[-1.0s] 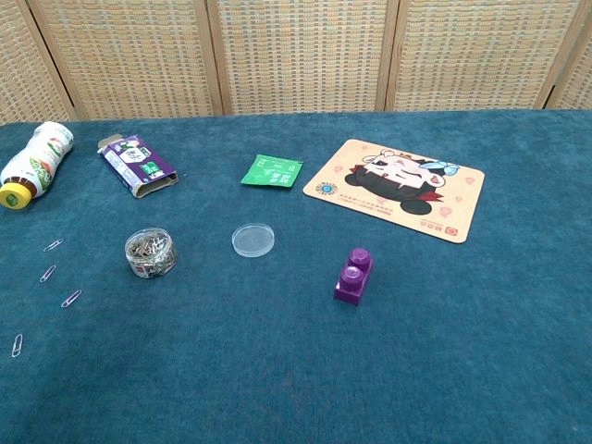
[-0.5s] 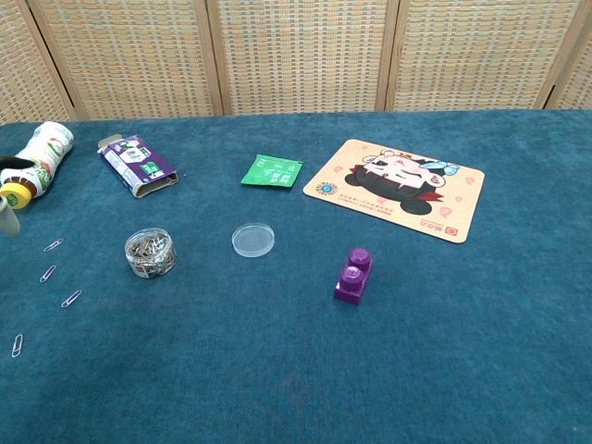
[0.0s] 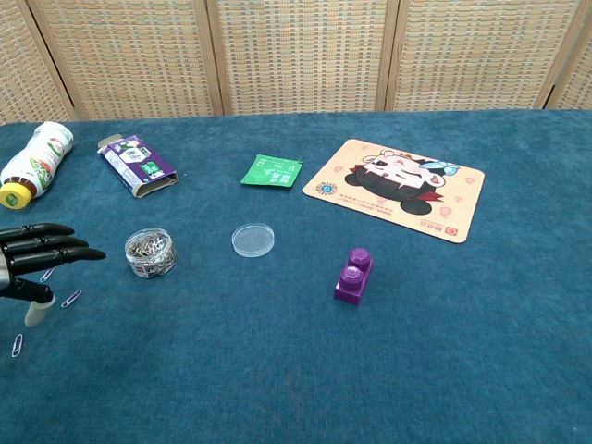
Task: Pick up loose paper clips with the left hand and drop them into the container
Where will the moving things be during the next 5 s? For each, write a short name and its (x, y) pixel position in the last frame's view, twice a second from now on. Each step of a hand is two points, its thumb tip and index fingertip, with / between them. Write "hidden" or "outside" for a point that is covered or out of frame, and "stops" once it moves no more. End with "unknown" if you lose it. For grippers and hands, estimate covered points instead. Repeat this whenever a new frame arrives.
pale paper clip: (18, 345) (18, 345) (17, 346) (22, 344) (26, 320) (60, 242) (114, 222) (132, 232) (143, 245) stops
left robot hand: (0, 338)/(30, 324) (10, 348)/(32, 333) (15, 350)/(32, 341) (18, 346)/(31, 343) (23, 322)/(30, 324) (58, 245)/(64, 243) (112, 225)/(117, 223) (121, 229)/(134, 216) (110, 228)/(143, 189) (38, 262)/(65, 238) (45, 293)/(68, 273)

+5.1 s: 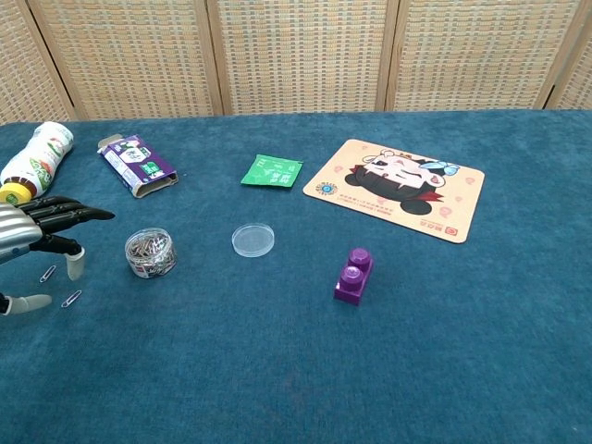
pale paper clip: (71, 299) (71, 299) (72, 299) (95, 302) (95, 302) (95, 302) (93, 305) (95, 302) (94, 285) (92, 249) (129, 227)
left robot hand: (51, 299)/(74, 278) (55, 300)/(78, 280) (66, 302)/(89, 287) (98, 307)/(121, 290) (85, 305)/(102, 288) (87, 308)/(101, 292) (89, 307)/(94, 302) (92, 304)/(95, 300) (91, 285)/(94, 281) (90, 250)/(93, 245) (126, 228)/(130, 223)

